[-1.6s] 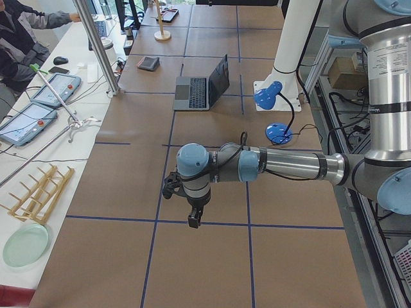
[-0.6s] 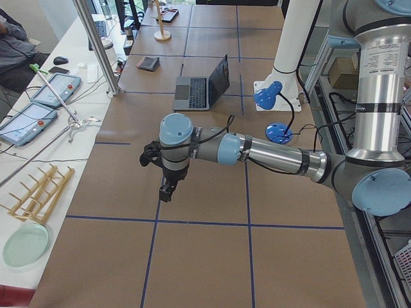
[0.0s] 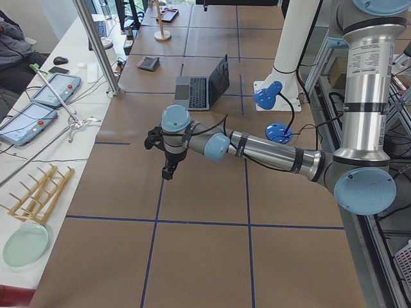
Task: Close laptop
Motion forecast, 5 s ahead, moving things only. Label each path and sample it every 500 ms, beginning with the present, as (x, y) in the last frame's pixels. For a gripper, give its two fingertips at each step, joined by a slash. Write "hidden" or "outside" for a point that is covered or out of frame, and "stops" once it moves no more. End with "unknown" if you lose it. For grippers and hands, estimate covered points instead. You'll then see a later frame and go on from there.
left gripper: (166, 180)/(168, 178) (181, 157)/(183, 155) (195, 135)/(197, 133) (207, 116)/(209, 115) (214, 105)/(216, 105) (220, 94)/(222, 94) (224, 88)/(226, 88) (223, 87)/(225, 87) (222, 86)/(223, 86) (218, 85)/(220, 85) (214, 83)/(216, 83)
right gripper: (205, 11)/(206, 11) (211, 23)/(212, 23) (217, 34)/(218, 34) (223, 43)/(224, 43) (227, 47)/(229, 47) (232, 51)/(233, 50) (234, 54)/(235, 53) (231, 55)/(233, 54) (229, 55)/(230, 55) (224, 55)/(226, 55) (220, 55)/(222, 55)

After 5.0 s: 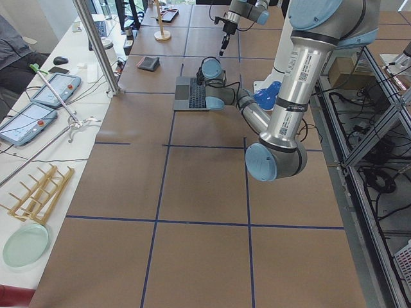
grey laptop: (200, 87) (199, 86) (197, 86) (195, 86) (194, 86) (193, 88) (192, 89) (192, 90) stops
left gripper: (214, 83)/(216, 83) (209, 82)/(211, 82) (205, 80)/(206, 80) (198, 79)/(200, 79) (192, 80)/(194, 80) (187, 84)/(189, 84) (182, 88)/(184, 88) (179, 92)/(181, 92) (179, 96)/(181, 96) (171, 112)/(173, 112) (165, 137)/(167, 136)
right gripper: (220, 55)/(222, 55) (216, 55)/(218, 54) (212, 55)/(214, 54) (205, 54)/(207, 53) (199, 55)/(201, 55) (194, 59)/(196, 59) (189, 63)/(191, 63) (185, 67)/(187, 66) (183, 69)/(185, 68) (180, 62)/(182, 61) (180, 50)/(181, 50)

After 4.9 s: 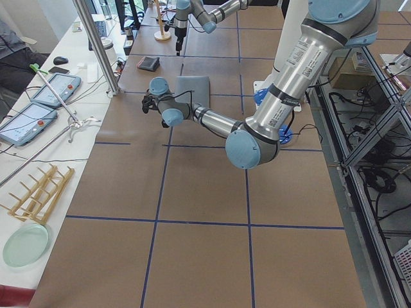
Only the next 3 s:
left gripper: (164, 127)/(166, 126) (167, 165)/(170, 163) (170, 202)/(173, 200) (174, 228)/(177, 225) stops
right gripper: (177, 55)/(179, 55) (186, 38)/(187, 38) (194, 21)/(196, 21) (200, 9)/(201, 9) stops

